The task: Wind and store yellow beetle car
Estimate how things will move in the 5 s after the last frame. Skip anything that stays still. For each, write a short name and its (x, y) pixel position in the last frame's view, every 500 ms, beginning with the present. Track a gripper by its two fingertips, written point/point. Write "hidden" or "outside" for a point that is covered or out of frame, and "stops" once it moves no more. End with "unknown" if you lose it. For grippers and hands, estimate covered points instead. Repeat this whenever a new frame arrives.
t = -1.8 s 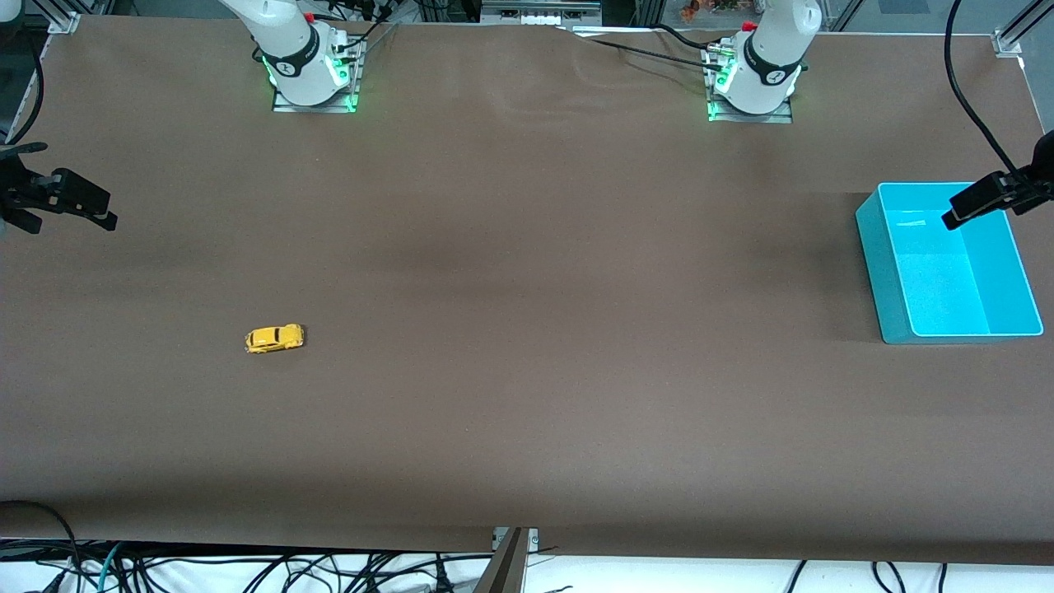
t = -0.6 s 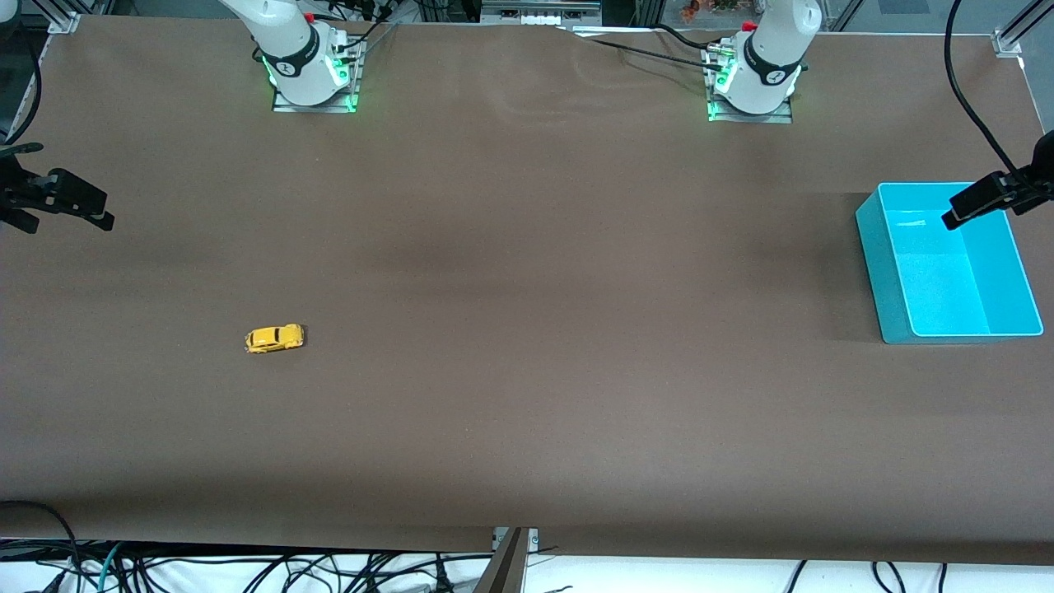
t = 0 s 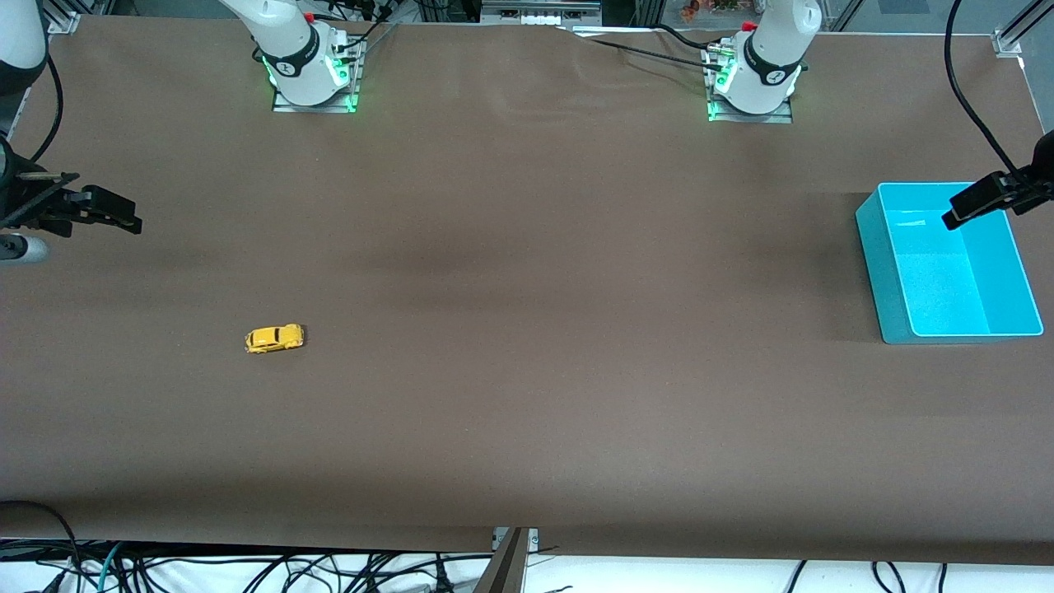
yellow beetle toy car: (275, 338) (275, 338) (275, 338) (275, 338) (275, 338) (275, 338) (276, 335) (294, 331) (298, 329) (260, 332) (226, 333)
robot's right gripper: (73, 231)/(137, 228) (131, 263)/(185, 242) (189, 314)/(226, 277) (233, 336)/(252, 293) (255, 347)/(263, 306) (266, 352)/(271, 313) (271, 346)/(273, 324) (289, 339)/(291, 320) (295, 338)/(298, 320) (252, 342)/(254, 323) (207, 343)/(210, 325)

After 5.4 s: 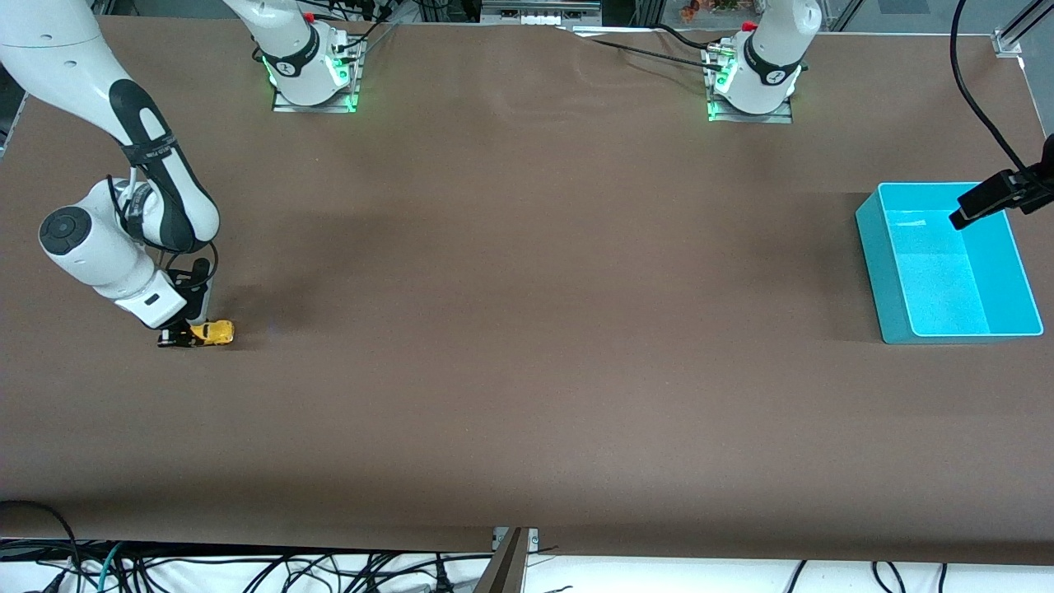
yellow beetle toy car: (206, 333) (370, 325) (534, 317) (708, 309) (818, 304) (843, 303) stops
robot's left gripper: (956, 222)/(1018, 207) (956, 222)/(1018, 207) (957, 222)/(1019, 207) (969, 222)/(1032, 205) (975, 246)/(1040, 227) (958, 263)/(1021, 244) (960, 281)/(1011, 255) (938, 301)/(967, 258) (885, 332)/(898, 288) (858, 334)/(861, 291) (841, 324)/(841, 284)
robot's right gripper: (200, 344)/(204, 324) (204, 354)/(209, 314) (171, 365)/(179, 320) (151, 359)/(177, 312) (137, 339)/(183, 301) (133, 312)/(190, 288) (80, 290)/(145, 269) (35, 281)/(113, 261) (18, 238)/(100, 223) (24, 218)/(97, 211) (33, 212)/(104, 206)

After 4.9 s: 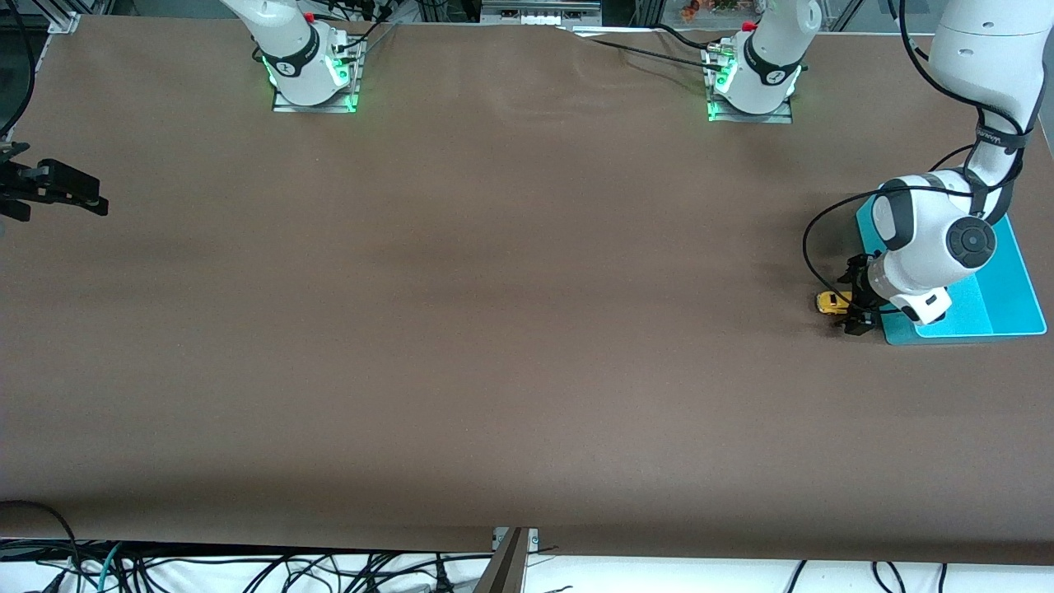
yellow beetle toy car: (843, 303) (843, 303) (845, 307) (878, 304) (918, 299) (963, 278) (946, 269) (926, 256) (917, 239) (912, 233) (909, 234)
robot's left gripper: (840, 324)/(841, 284) (848, 326)/(845, 287) (851, 318)/(849, 297) (871, 329)/(867, 310) (919, 313)/(916, 291) (972, 288)/(971, 267) (947, 286)/(945, 266) (929, 266)/(928, 247) (922, 241)/(921, 223) (925, 245)/(922, 219) (972, 246)/(968, 201)

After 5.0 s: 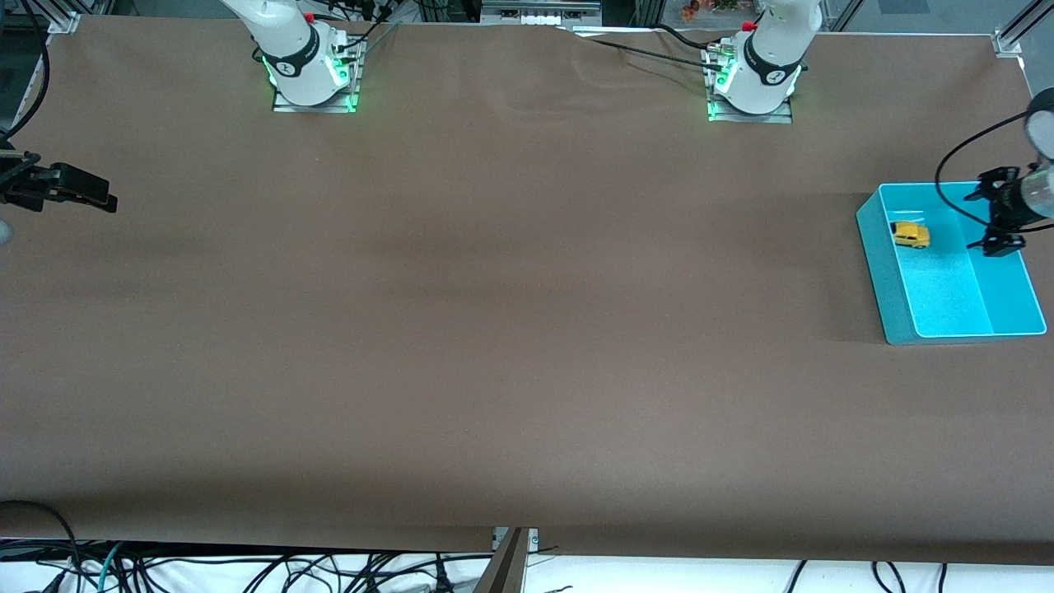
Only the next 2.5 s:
robot's left gripper: (972, 246)/(968, 201) (1000, 272)/(1002, 221) (1019, 301)/(1019, 245) (993, 265)/(1036, 224) (966, 231)/(1033, 210) (945, 228)/(1012, 211)

